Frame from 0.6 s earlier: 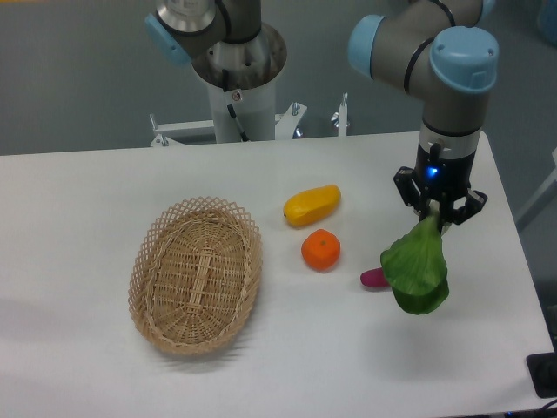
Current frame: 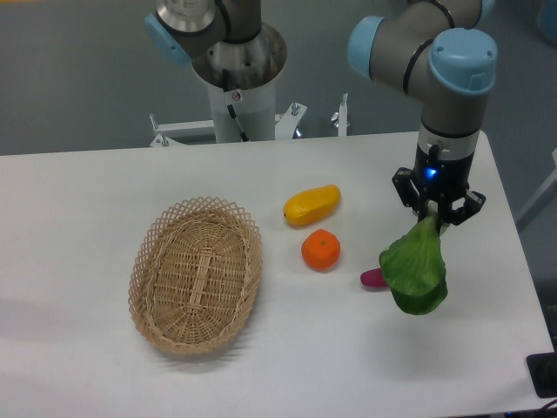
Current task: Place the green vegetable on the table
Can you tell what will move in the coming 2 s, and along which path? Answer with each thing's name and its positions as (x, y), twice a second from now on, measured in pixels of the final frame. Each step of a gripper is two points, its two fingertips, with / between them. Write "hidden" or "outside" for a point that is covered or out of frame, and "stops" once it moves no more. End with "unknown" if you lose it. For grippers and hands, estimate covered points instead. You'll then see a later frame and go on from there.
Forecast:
green leafy vegetable: (416, 264) (406, 305) (366, 341) (349, 354) (345, 354)
black robot gripper: (423, 219)/(440, 223) (407, 258)/(424, 262) (364, 296)/(381, 300) (340, 308)/(374, 317) (329, 308)/(383, 322)

